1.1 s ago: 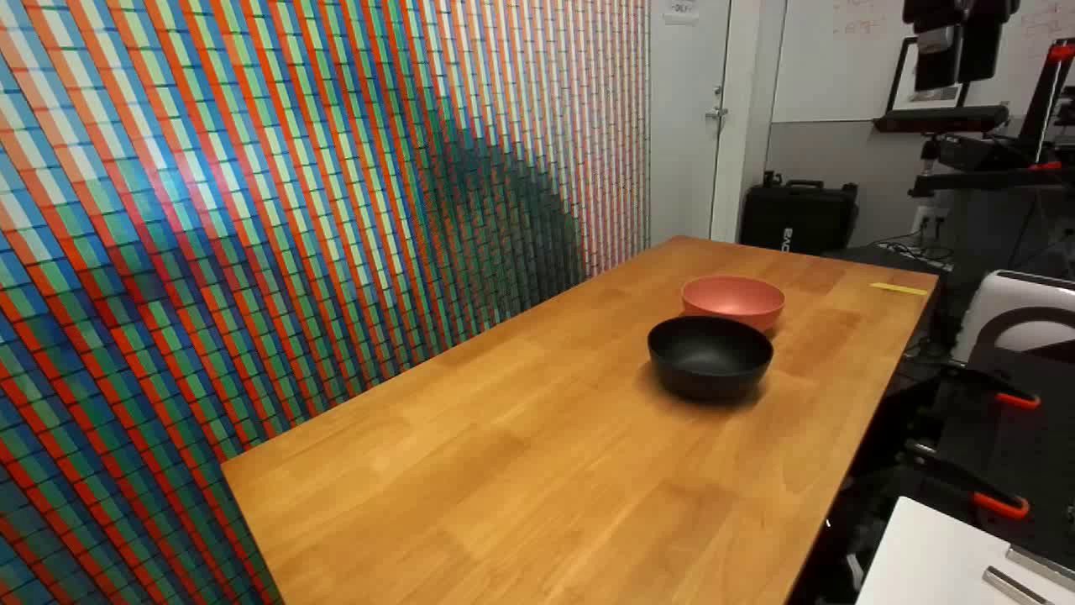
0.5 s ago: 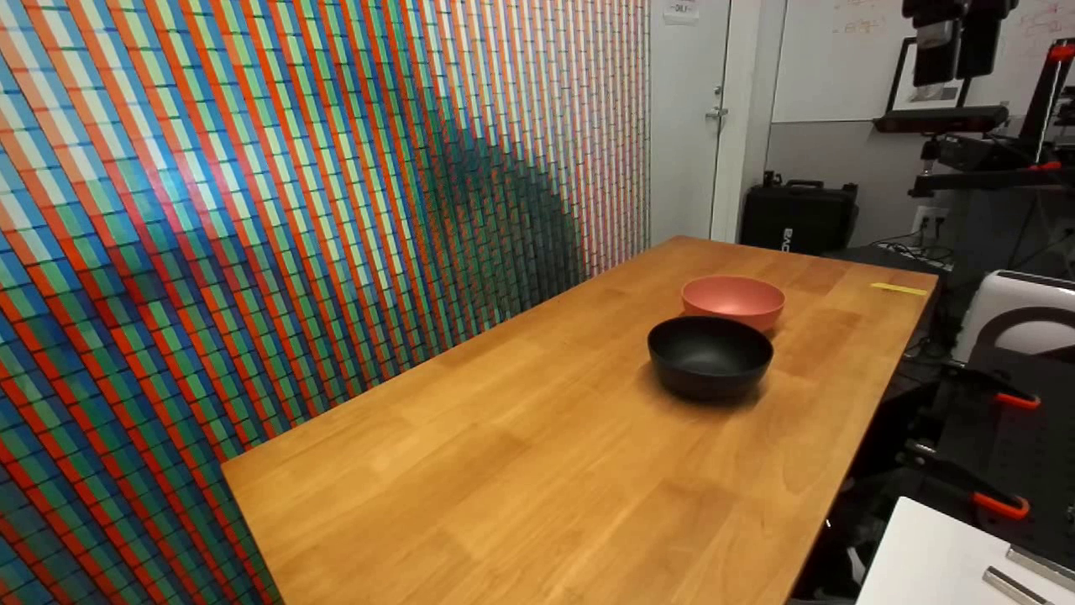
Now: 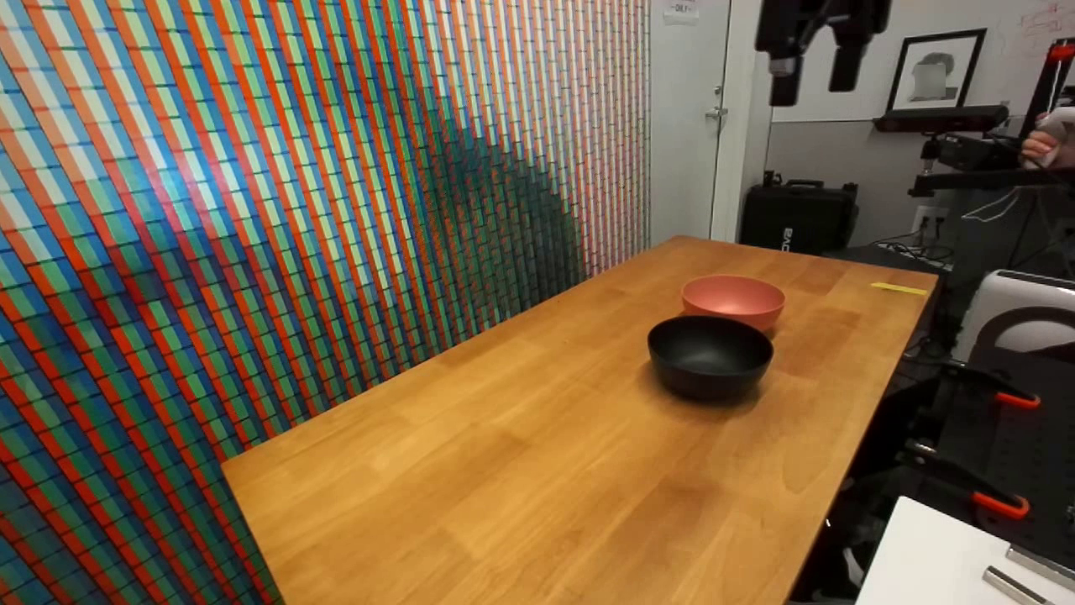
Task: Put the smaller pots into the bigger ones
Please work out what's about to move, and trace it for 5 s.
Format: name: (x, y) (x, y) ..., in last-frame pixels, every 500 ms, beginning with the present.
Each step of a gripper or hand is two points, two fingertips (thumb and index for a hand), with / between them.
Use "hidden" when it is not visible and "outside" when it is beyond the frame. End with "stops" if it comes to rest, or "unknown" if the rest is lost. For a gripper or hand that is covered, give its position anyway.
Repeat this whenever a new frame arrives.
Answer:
human hand: (1051, 133)/(1028, 141) (1011, 191)/(986, 201) (996, 185)/(974, 196) (995, 186)/(973, 199) (1011, 204)/(986, 215) (1018, 222)/(990, 234) (1018, 223)/(988, 235) (1019, 218)/(989, 229) (1015, 182)/(990, 192) (1020, 151)/(991, 161) (1005, 167)/(973, 178)
gripper: (836, 89)/(781, 104) (736, 100)/(678, 117) (722, 183)/(668, 204) (720, 213)/(667, 234) (724, 256)/(672, 271) (734, 292)/(683, 305) (718, 312)/(674, 320) (704, 323)/(690, 325) (700, 318)/(697, 319) (689, 291)/(685, 292) (652, 281)/(648, 282)

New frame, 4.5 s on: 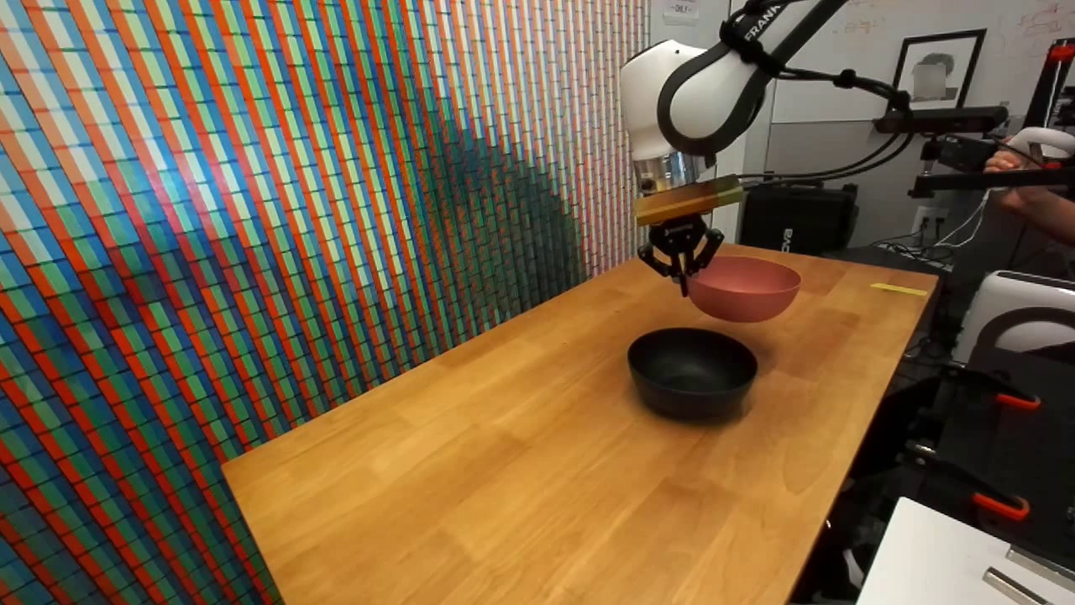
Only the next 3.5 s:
pink bowl: (742, 289) (715, 301) (687, 313) (673, 336) (687, 360) stops
human hand: (1021, 150)/(993, 160) (1006, 166)/(975, 177) (991, 183)/(956, 194) (990, 181)/(954, 194) (1008, 155)/(971, 161) (1030, 114)/(996, 127) (1048, 77)/(1013, 85) (1050, 63)/(1017, 69)
gripper: (690, 293)/(687, 294) (654, 280)/(650, 281) (627, 312)/(622, 313) (613, 333)/(605, 335) (623, 326)/(584, 339) (640, 288)/(582, 309) (670, 193)/(614, 215) (714, 133)/(672, 151)

